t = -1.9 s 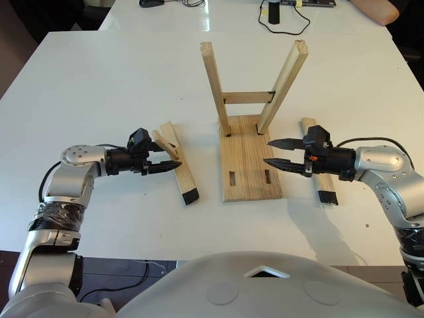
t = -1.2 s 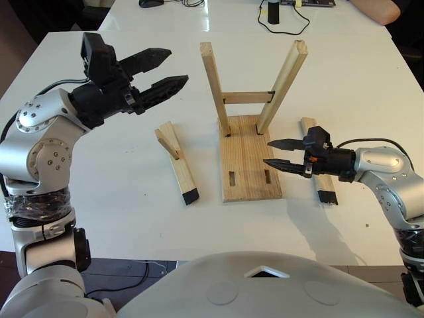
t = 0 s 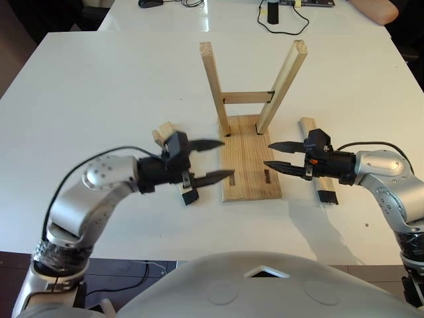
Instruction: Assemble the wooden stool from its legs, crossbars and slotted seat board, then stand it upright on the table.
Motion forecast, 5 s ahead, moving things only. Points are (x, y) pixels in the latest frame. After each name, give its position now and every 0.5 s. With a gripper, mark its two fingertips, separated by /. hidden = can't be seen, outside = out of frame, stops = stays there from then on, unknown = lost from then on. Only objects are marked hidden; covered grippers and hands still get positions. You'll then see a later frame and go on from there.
wooden leg with crossbar: (176, 160) (168, 157) (166, 158) (165, 157) (164, 156) (145, 114) (166, 27) (207, 49) (247, 70) (278, 76) (305, 87)
left gripper: (225, 143)/(235, 172) (183, 186)/(187, 210) (146, 156)/(157, 179) (154, 157)/(167, 175) (160, 158)/(174, 171) (140, 122)/(155, 137) (164, 46)/(181, 81) (189, 70)/(205, 104) (213, 94)/(230, 127) (227, 116)/(237, 145) (210, 146)/(218, 170)
right gripper: (268, 146)/(263, 162) (269, 150)/(264, 166) (272, 150)/(267, 166) (273, 150)/(268, 166) (274, 150)/(269, 165) (275, 131)/(270, 150) (271, 78)/(270, 114) (262, 80)/(262, 116) (254, 83)/(255, 118) (256, 81)/(256, 112) (291, 85)/(290, 111)

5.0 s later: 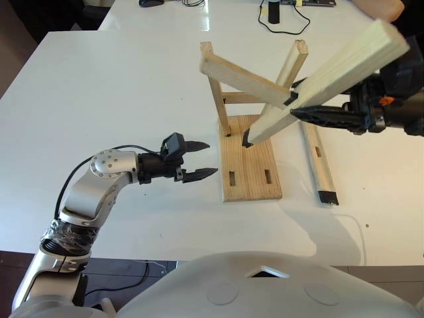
wooden seat board with two legs: (251, 133) (251, 133) (251, 133) (251, 131) (255, 133) (252, 142) (242, 141) (240, 139) stops
wooden leg with crossbar: (305, 87) (293, 145) (300, 161) (307, 141) (309, 159) (302, 172) (293, 171) (291, 169) stops
wooden leg with slot: (319, 161) (319, 161) (319, 161) (319, 161) (319, 161) (319, 161) (319, 161) (318, 161) (317, 160) (316, 160) (332, 125)
left gripper: (210, 146)/(218, 170) (218, 170)/(223, 195) (213, 170)/(219, 193) (211, 167)/(217, 191) (210, 166)/(217, 190) (210, 167)/(216, 190) (209, 166)/(215, 189) (206, 159)/(214, 180) (202, 144)/(214, 163) (198, 130)/(213, 146) (183, 114)/(200, 132)
right gripper: (291, 85)/(290, 111) (284, 139)/(284, 160) (288, 153)/(290, 177) (293, 136)/(296, 157) (296, 152)/(299, 174) (287, 166)/(291, 189) (278, 168)/(282, 191) (284, 169)/(285, 192) (302, 169)/(295, 187) (319, 168)/(305, 181) (344, 143)/(325, 148)

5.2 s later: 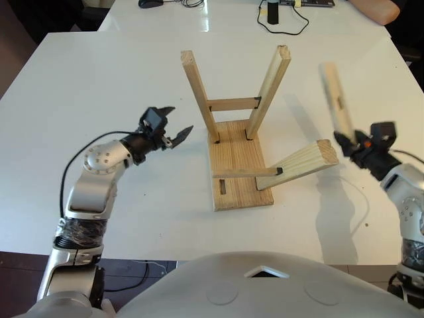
wooden leg with slot: (340, 107) (355, 13) (282, 35) (254, 52) (245, 48) (254, 28) (305, 10) (240, 49) (175, 88) (154, 135) (184, 170)
left gripper: (176, 107)/(193, 126) (202, 0)/(240, 0) (248, 4)/(266, 43) (270, 25)/(277, 72) (258, 26)/(266, 57) (227, 8)/(241, 29) (156, 7)/(190, 9) (157, 43)/(179, 55) (158, 80)/(169, 101) (172, 124)/(175, 150) (196, 159)/(198, 183)
right gripper: (355, 131)/(334, 133) (368, 8)/(340, 30) (322, 58)/(309, 94) (316, 82)/(308, 118) (325, 71)/(321, 103) (334, 51)/(331, 77) (323, 64)/(316, 88) (336, 73)/(326, 96) (349, 82)/(335, 103) (351, 88)/(337, 108) (341, 89)/(327, 111)

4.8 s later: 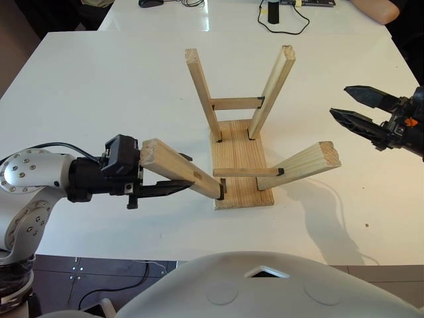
wooden seat board with two legs: (238, 138) (244, 137) (246, 136) (243, 136) (245, 137) (251, 137) (253, 134) (254, 128) (255, 122) (256, 116) (258, 111)
wooden leg with crossbar: (290, 168) (292, 168) (288, 168) (281, 170) (281, 171) (284, 170) (289, 164) (291, 155) (293, 144) (294, 134) (297, 126)
wooden leg with slot: (180, 170) (189, 170) (191, 166) (187, 158) (190, 154) (197, 152) (201, 149) (208, 144) (215, 138) (220, 129) (226, 123)
left gripper: (193, 159)/(195, 183) (201, 159)/(202, 184) (205, 156)/(204, 180) (201, 150)/(199, 172) (204, 147)/(200, 169) (210, 145)/(205, 166) (214, 141)/(211, 162) (219, 137)/(217, 157) (225, 131)/(224, 151) (229, 121)/(229, 140) (234, 115)/(235, 133)
right gripper: (344, 89)/(330, 110) (337, 90)/(323, 112) (331, 94)/(317, 116) (325, 100)/(311, 121) (320, 103)/(306, 123) (321, 93)/(306, 114) (324, 71)/(304, 100) (322, 64)/(299, 98) (323, 62)/(297, 93) (321, 52)/(296, 83) (278, 58)/(263, 88)

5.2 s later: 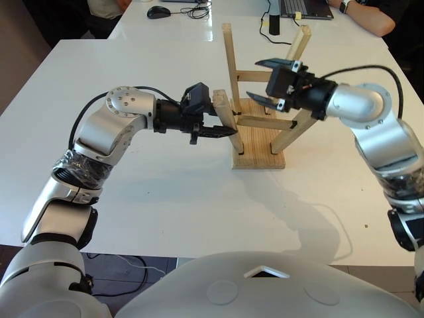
wooden seat board with two legs: (259, 109) (258, 105) (260, 105) (262, 105) (265, 105) (267, 103) (270, 97) (268, 99) (254, 108) (251, 135) (261, 131)
wooden leg with crossbar: (298, 123) (298, 117) (301, 120) (304, 120) (306, 121) (310, 120) (313, 112) (312, 114) (299, 124) (296, 164) (307, 161)
wooden leg with slot: (228, 121) (229, 118) (232, 118) (234, 117) (237, 117) (240, 116) (242, 111) (239, 113) (221, 123) (212, 152) (223, 152)
left gripper: (237, 113)/(238, 131) (238, 110)/(239, 128) (240, 110)/(241, 127) (242, 109)/(243, 127) (244, 110)/(246, 127) (247, 108)/(249, 126) (249, 104)/(250, 122) (246, 106)/(248, 125) (230, 116)/(230, 136) (223, 146)/(220, 166) (234, 145)/(232, 167)
right gripper: (255, 63)/(246, 92) (244, 70)/(240, 98) (245, 82)/(244, 108) (248, 84)/(247, 109) (250, 85)/(249, 111) (253, 77)/(248, 104) (256, 55)/(241, 81) outside (323, 110)/(306, 125) (298, 114)/(284, 131) (313, 114)/(296, 128)

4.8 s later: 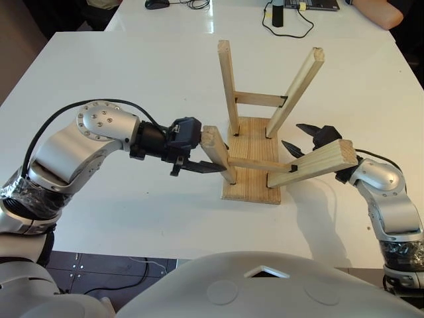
wooden seat board with two legs: (257, 134) (267, 127) (265, 115) (264, 105) (263, 105) (261, 104) (257, 103) (252, 101) (249, 101) (246, 103) (246, 103)
wooden leg with crossbar: (303, 164) (313, 156) (312, 135) (311, 119) (310, 119) (306, 118) (299, 116) (293, 114) (285, 116) (276, 122) (276, 122)
wooden leg with slot: (219, 154) (231, 148) (235, 134) (239, 122) (239, 122) (236, 120) (231, 118) (226, 116) (218, 115) (205, 115) (205, 115)
left gripper: (229, 148)/(227, 169) (240, 142)/(239, 163) (243, 127)/(244, 147) (244, 117)/(247, 134) (244, 116)/(247, 134) (241, 114)/(244, 132) (234, 113)/(238, 131) (228, 111)/(232, 130) (215, 119)/(221, 139) (194, 140)/(203, 160) (184, 23)/(209, 27)
right gripper: (295, 125)/(282, 140) (341, 99)/(317, 110) (303, 98)/(281, 107) (273, 98)/(251, 106) (377, 14)/(336, 16) (394, 73)/(363, 81) (364, 83)/(336, 93) (334, 93)/(310, 105) (320, 101)/(297, 114) (327, 106)/(306, 117) (325, 103)/(304, 115)

